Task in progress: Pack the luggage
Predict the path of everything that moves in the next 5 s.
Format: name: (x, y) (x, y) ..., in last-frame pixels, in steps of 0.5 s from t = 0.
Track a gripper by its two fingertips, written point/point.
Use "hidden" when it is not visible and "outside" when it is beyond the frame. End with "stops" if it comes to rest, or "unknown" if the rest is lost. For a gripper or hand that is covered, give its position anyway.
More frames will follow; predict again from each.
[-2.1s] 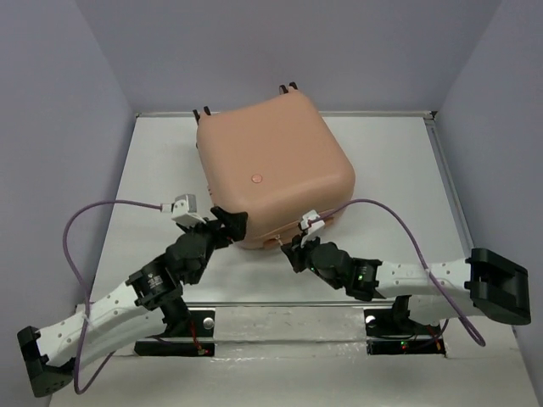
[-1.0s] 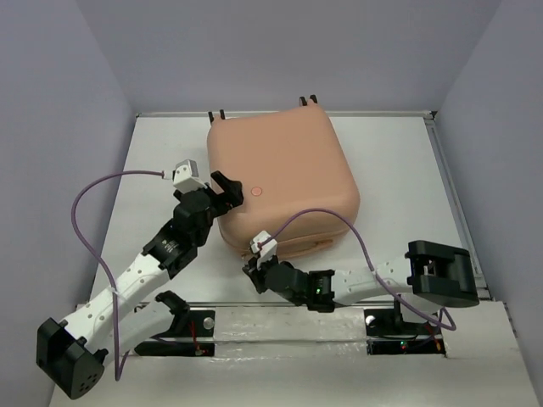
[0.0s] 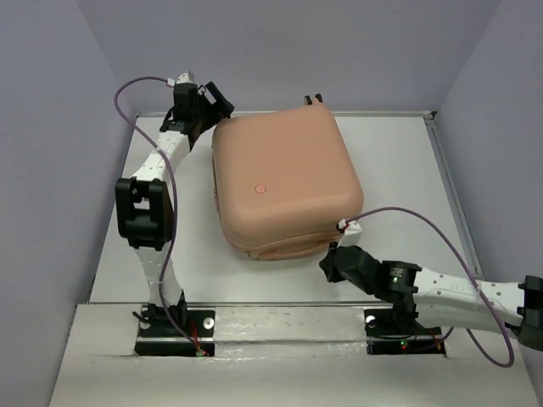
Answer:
pink hard-shell suitcase: (286, 181) (285, 176) (269, 168) (263, 161) (263, 160) (264, 160) (264, 160) (264, 160) (264, 160) (262, 159) (259, 159)
robot's left gripper: (213, 121)/(233, 107) (229, 109)/(239, 98) (184, 132)/(193, 117) (173, 165)/(185, 150) (173, 175)/(191, 159) (173, 150)/(200, 144) (272, 235)/(296, 249) (280, 236)/(305, 246) (277, 226)/(302, 233) (276, 223)/(301, 230) (274, 215)/(300, 220)
robot's right gripper: (320, 261)/(320, 261) (333, 244)/(333, 244) (335, 204)/(335, 204) (334, 168)/(347, 169) (335, 208)/(335, 208) (334, 201)/(344, 198) (332, 202)/(340, 198) (331, 202)/(336, 199) (332, 201)/(336, 198) (330, 197)/(330, 197) (324, 209)/(324, 209)

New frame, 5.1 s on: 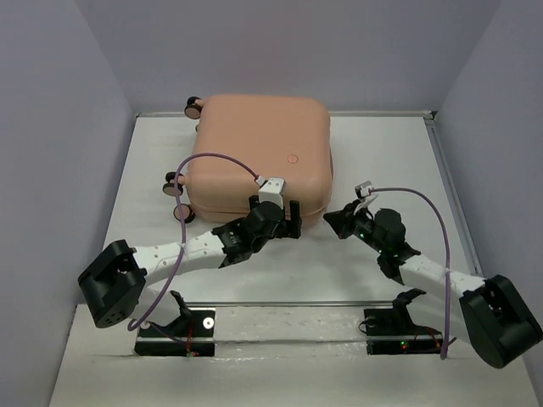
pink hard-shell suitcase: (258, 159) (264, 154) (266, 152) (266, 154) (266, 155) (267, 155) (269, 157) (277, 166) (288, 172) (287, 173) (283, 171)
robot's left gripper: (274, 214)/(300, 218) (275, 210)/(300, 213) (275, 208)/(299, 212) (178, 172)/(201, 158) (173, 170)/(188, 151) (181, 164)/(189, 149) (183, 166)/(192, 151) (191, 187)/(203, 174) (207, 200)/(221, 193) (228, 210)/(243, 209) (274, 218)/(275, 219)
robot's right gripper: (322, 215)/(322, 215) (307, 227)/(307, 227) (290, 224)/(290, 224) (287, 229)/(287, 229) (288, 229)/(288, 229) (288, 230)/(288, 230) (256, 222)/(256, 222) (196, 239)/(196, 239) (280, 249)/(280, 249) (350, 228)/(350, 228) (349, 192)/(349, 192)

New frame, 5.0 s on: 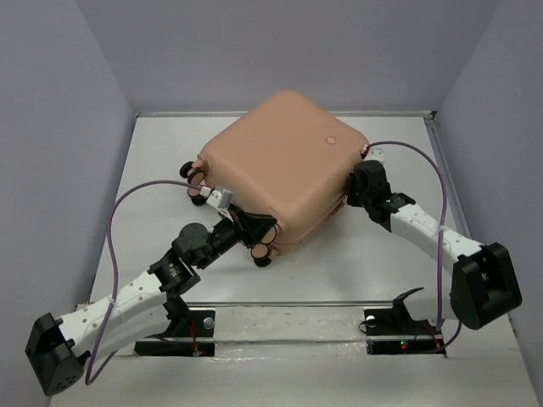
pink hard-shell suitcase: (283, 171) (281, 165) (285, 162) (285, 162) (286, 160) (289, 158) (293, 155) (293, 155) (293, 155) (293, 155) (298, 154)
robot's left gripper: (274, 218)/(275, 219) (292, 209)/(294, 209) (302, 205)/(305, 205) (302, 205)/(305, 205) (302, 202)/(305, 203) (317, 199)/(320, 199) (317, 194)/(334, 192) (197, 166)/(225, 158) (193, 186)/(222, 184) (206, 181)/(228, 182) (219, 181)/(235, 182)
robot's right gripper: (349, 192)/(349, 192) (344, 179)/(358, 180) (327, 231)/(335, 228) (316, 228)/(325, 222) (309, 228)/(309, 228) (293, 233)/(293, 233) (285, 226)/(285, 226) (294, 233)/(294, 233) (292, 234)/(292, 234) (289, 234)/(289, 234) (301, 229)/(301, 229)

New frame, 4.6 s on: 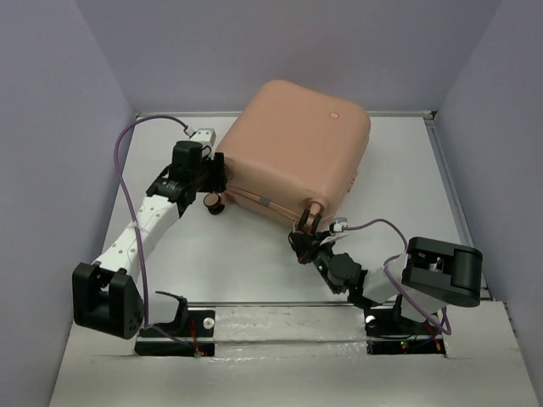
robot's left gripper: (209, 179)/(226, 180) (229, 188)/(244, 190) (270, 218)/(283, 216) (282, 225)/(294, 222) (282, 222)/(294, 218) (281, 224)/(292, 219) (280, 224)/(291, 220) (275, 223)/(287, 218) (261, 224)/(275, 220) (252, 245)/(258, 244) (262, 235)/(273, 235)
robot's right gripper: (289, 234)/(289, 234) (308, 224)/(308, 224) (300, 227)/(300, 227) (261, 248)/(261, 248) (249, 277)/(263, 262) (280, 249)/(302, 236) (269, 230)/(291, 217) (263, 226)/(280, 214) (268, 224)/(282, 215) stops

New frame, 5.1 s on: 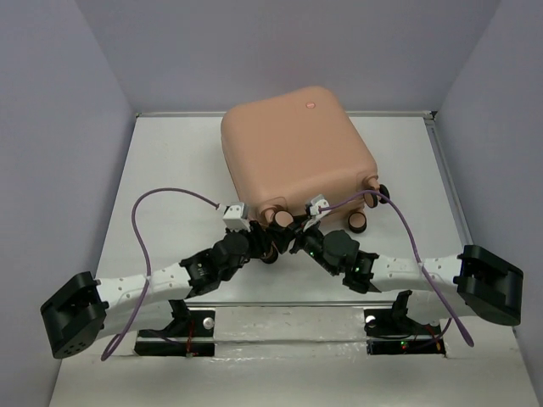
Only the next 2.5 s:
robot's left gripper: (261, 233)/(272, 233) (267, 230)/(267, 230) (255, 230)/(255, 230) (254, 227)/(254, 227) (193, 206)/(215, 194) (183, 193)/(206, 185)
robot's right gripper: (268, 224)/(282, 215) (269, 222)/(283, 214) (283, 230)/(297, 221) (290, 233)/(304, 224) (280, 234)/(293, 225) (265, 230)/(290, 214)

